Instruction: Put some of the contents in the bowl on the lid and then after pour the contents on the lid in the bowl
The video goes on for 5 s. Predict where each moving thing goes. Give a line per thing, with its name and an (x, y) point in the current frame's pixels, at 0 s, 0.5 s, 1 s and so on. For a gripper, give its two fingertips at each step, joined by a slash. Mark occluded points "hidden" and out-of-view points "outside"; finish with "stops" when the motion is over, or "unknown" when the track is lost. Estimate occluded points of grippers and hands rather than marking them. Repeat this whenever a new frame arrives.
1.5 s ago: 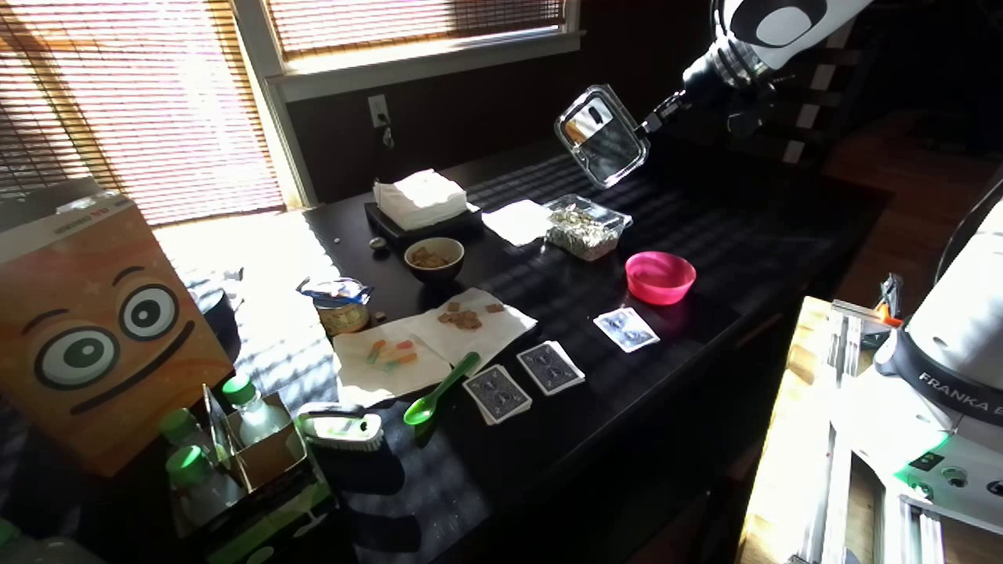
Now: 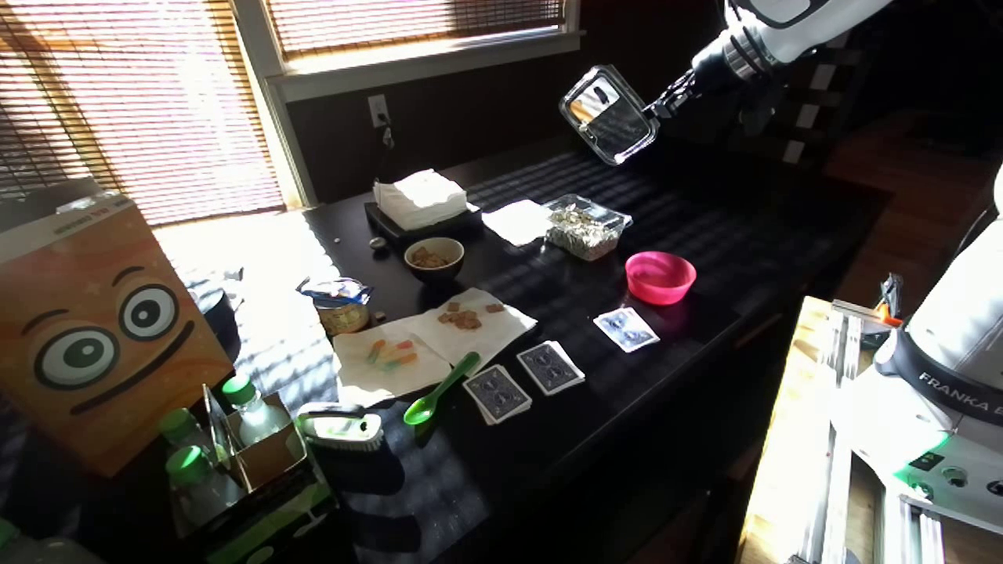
clear plastic lid with label: (608, 114) (611, 108) (611, 106) (608, 104) (603, 100) (601, 113) (612, 116) (612, 125) (608, 136) (604, 147) (594, 162)
gripper: (646, 115)/(646, 116) (645, 117)/(645, 117) (654, 100)/(653, 100) (647, 106)/(647, 106) (641, 100)/(641, 100) (637, 119)/(637, 119) (650, 123)/(650, 123) (652, 125)/(652, 125) (645, 136)/(645, 136) (646, 143)/(646, 143) (637, 151)/(637, 151)

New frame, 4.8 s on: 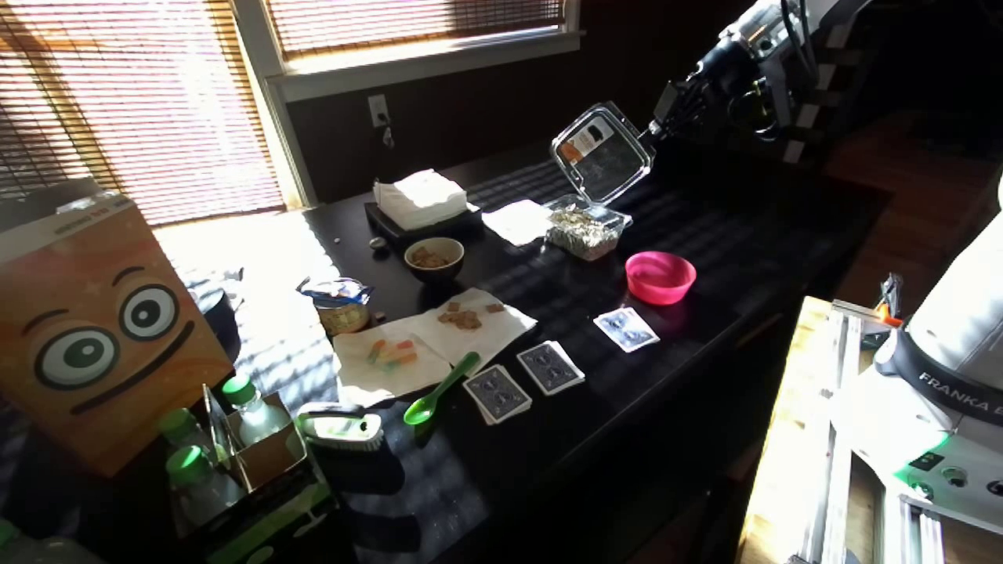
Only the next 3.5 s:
clear plastic lid with label: (602, 154) (583, 177) (576, 233) (567, 257) (556, 272) (545, 285) (541, 296) (541, 296)
gripper: (643, 146)/(643, 146) (627, 169)/(627, 169) (619, 218)/(619, 218) (604, 245)/(603, 245) (587, 244)/(587, 244) (582, 243)/(574, 241) (595, 220)/(569, 219) (607, 202)/(577, 205)

